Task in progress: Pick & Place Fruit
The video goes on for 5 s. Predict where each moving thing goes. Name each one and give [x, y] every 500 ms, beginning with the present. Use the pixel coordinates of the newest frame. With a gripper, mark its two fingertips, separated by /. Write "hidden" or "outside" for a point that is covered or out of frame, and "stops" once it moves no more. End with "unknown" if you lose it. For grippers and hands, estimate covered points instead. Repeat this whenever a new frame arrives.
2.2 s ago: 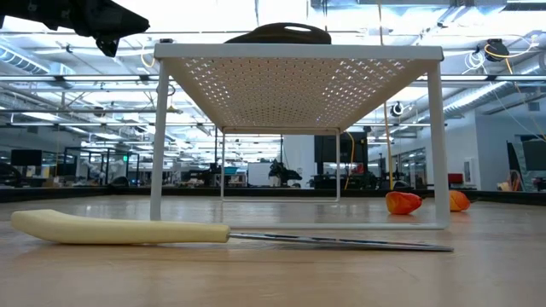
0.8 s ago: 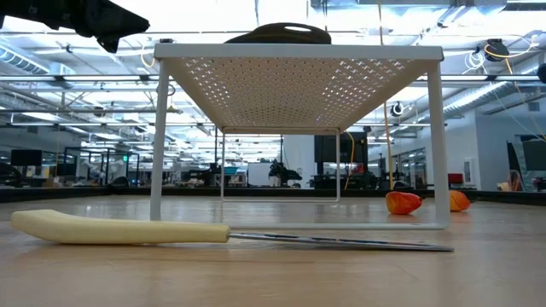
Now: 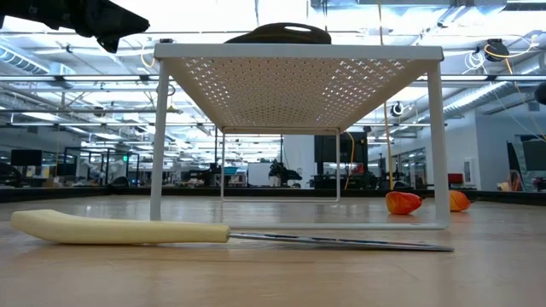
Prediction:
robot's right gripper: outside outside outside outside outside outside outside/[481, 22] outside outside outside outside

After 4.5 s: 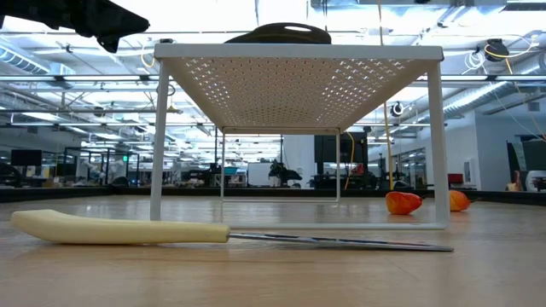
red-orange pepper: hidden hidden hidden hidden [315, 1] [306, 14] [302, 25] [299, 35] hidden hidden hidden
robot's right gripper: outside outside outside outside outside [301, 15]/[304, 30] [299, 37]/[304, 49] [305, 35]/[308, 49] [305, 38]/[308, 52] [307, 31]/[311, 47] [342, 10]/[342, 15]

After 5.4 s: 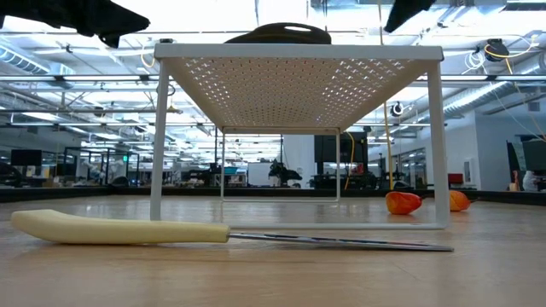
orange pepper: [455, 201] [455, 201] [455, 201] [455, 201] [455, 201] [455, 201] [455, 201] [455, 201] [458, 199] [472, 193] hidden
robot's left gripper: [150, 24]/[149, 23] [152, 12]/[151, 10] outside outside [152, 1]/outside [152, 1]/outside [152, 1]/outside [152, 3]/[151, 0] [152, 5]/[151, 2] [152, 4]/[151, 1] outside
robot's right gripper: [389, 30]/[389, 31] [447, 88]/[446, 88] [471, 137]/[470, 137] [472, 141]/[467, 140] [488, 165]/[468, 164] [474, 180]/[459, 178] [484, 206]/[463, 198] [474, 207]/[460, 202] [471, 206]/[469, 205] [493, 202]/[492, 202] [454, 131]/[454, 131]

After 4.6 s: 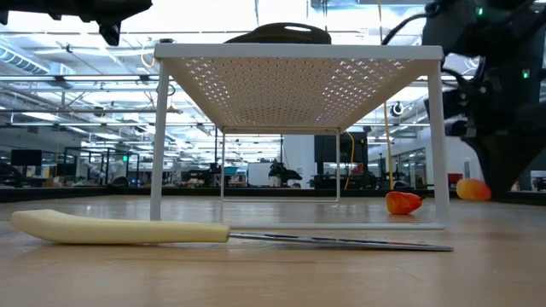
robot's left gripper: [152, 3]/outside outside outside outside outside outside outside outside outside outside outside
robot's right gripper: [494, 196]/[493, 196] [449, 121]/[449, 121] [389, 49]/[389, 49] outside outside outside outside outside outside stops

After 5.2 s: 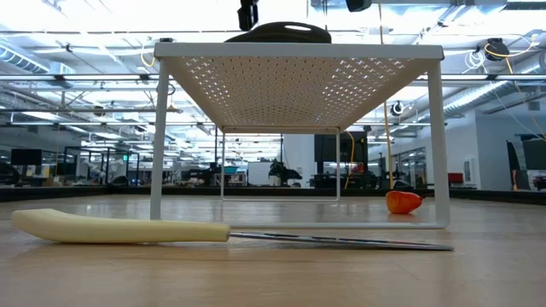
orange pepper: hidden hidden hidden hidden hidden hidden [267, 21] hidden [247, 29] hidden hidden
robot's left gripper: outside outside outside outside outside outside [262, 37]/[258, 34] [257, 42]/[253, 39] [249, 32]/[245, 27] [253, 58]/[249, 53] [255, 57]/[251, 51]

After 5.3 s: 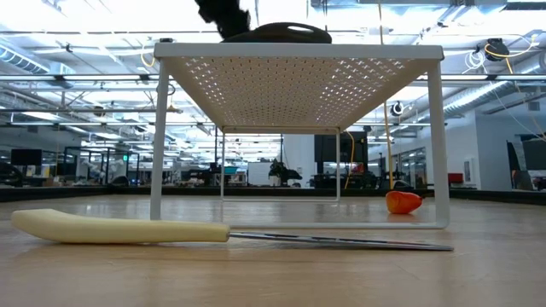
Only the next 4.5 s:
robot's left gripper: [258, 53]/[252, 44] [235, 7]/outside outside outside outside outside outside stops
robot's right gripper: outside outside outside [446, 20]/[446, 20] [451, 89]/[450, 89] [429, 113]/[419, 122] [423, 151]/[411, 162] [398, 178]/[393, 183] [397, 199]/[392, 201] [398, 203]/[396, 204]

